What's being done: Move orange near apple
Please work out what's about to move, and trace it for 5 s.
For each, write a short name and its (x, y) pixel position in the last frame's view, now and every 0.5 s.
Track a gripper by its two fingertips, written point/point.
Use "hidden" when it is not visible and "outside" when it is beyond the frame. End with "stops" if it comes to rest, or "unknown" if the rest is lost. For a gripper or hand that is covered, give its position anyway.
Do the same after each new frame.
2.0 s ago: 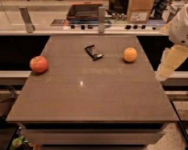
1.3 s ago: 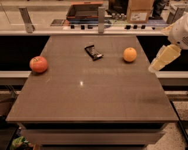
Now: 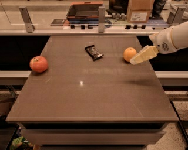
orange: (130, 55) (130, 55) (130, 55) (130, 55) (130, 55) (130, 55) (129, 55) (129, 55) (127, 55) (126, 55) (123, 55)
robot gripper: (132, 62)/(150, 37) (131, 62)/(148, 37) (130, 63)/(147, 39) (128, 64)/(145, 42) (126, 64)/(143, 45) (125, 64)/(139, 47) (124, 61)/(133, 50) (123, 60)/(129, 51) (122, 60)/(128, 51) (121, 60)/(127, 51) (118, 60)/(124, 51)

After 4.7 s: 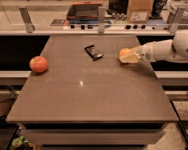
orange: (126, 55) (122, 55) (114, 55) (103, 55) (90, 58) (78, 62) (71, 64) (66, 67) (62, 69) (56, 71) (52, 73)
robot gripper: (121, 59)/(127, 51) (117, 60)/(123, 51) (110, 60)/(115, 51) (98, 61)/(104, 51) (84, 64)/(91, 54) (72, 68)/(79, 57) (65, 71)/(73, 60) (60, 74)/(67, 62) (56, 76)/(63, 64) (51, 78)/(58, 66) (47, 80)/(54, 67)

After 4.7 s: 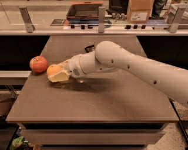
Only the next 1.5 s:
orange: (55, 72) (51, 73) (50, 74) (51, 75)
robot gripper: (49, 79)/(56, 67) (46, 80)/(53, 68) (45, 84)/(54, 66) (44, 89)/(58, 63)

